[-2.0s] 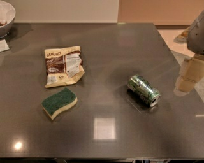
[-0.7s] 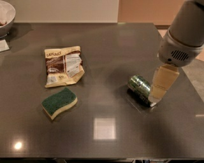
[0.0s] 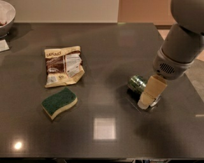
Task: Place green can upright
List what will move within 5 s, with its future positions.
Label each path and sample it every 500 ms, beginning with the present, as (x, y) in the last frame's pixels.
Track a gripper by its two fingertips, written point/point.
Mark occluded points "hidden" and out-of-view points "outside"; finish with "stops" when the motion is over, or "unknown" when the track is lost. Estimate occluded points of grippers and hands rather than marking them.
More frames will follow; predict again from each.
green can: (144, 91) (144, 91) (144, 91) (144, 91) (144, 91) (142, 91) (142, 89) (144, 76) (148, 76) (154, 72) (159, 66)
robot gripper: (142, 107)/(157, 65) (136, 108)/(156, 70) (131, 107)/(155, 72) (128, 106)/(155, 75) (130, 106)/(156, 78) (135, 102)/(151, 84) (137, 98)/(149, 85) (140, 85)/(153, 73) (142, 84)/(156, 73) (148, 78)/(163, 72) (152, 70)/(169, 68)

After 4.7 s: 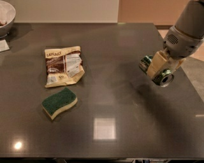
green can: (157, 71) (160, 63) (161, 60) (160, 59) (158, 57) (156, 57) (150, 59) (146, 63) (144, 67) (140, 76) (137, 86)
robot gripper: (150, 76)/(166, 72) (153, 67)/(171, 67) (153, 62)/(172, 65) (151, 58)/(172, 66) (150, 54)/(172, 66) (146, 53)/(168, 67) (140, 53)/(161, 70) (135, 55)/(155, 73) (132, 60)/(153, 79) (128, 68)/(149, 88) (125, 77)/(146, 98)

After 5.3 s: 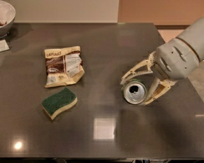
green can: (134, 92) (132, 93) (130, 95) (130, 101) (134, 98) (137, 93) (136, 92) (137, 91) (139, 87) stops
robot gripper: (122, 83)/(143, 105) (120, 85)/(140, 106) (118, 87)/(137, 108) (119, 93)/(137, 113) (124, 90)/(140, 111) (127, 85)/(141, 107) (126, 83)/(140, 105) (127, 82)/(141, 104) (130, 77)/(142, 98) (132, 75)/(142, 96) (132, 74)/(142, 96)

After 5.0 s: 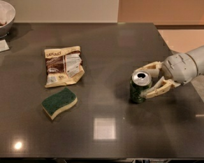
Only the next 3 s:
robot gripper: (132, 74)/(142, 96) (132, 75)/(141, 96) (132, 75)/(141, 96) (132, 76)/(140, 95) (131, 74)/(141, 97) (129, 72)/(143, 100) (127, 69)/(145, 103)

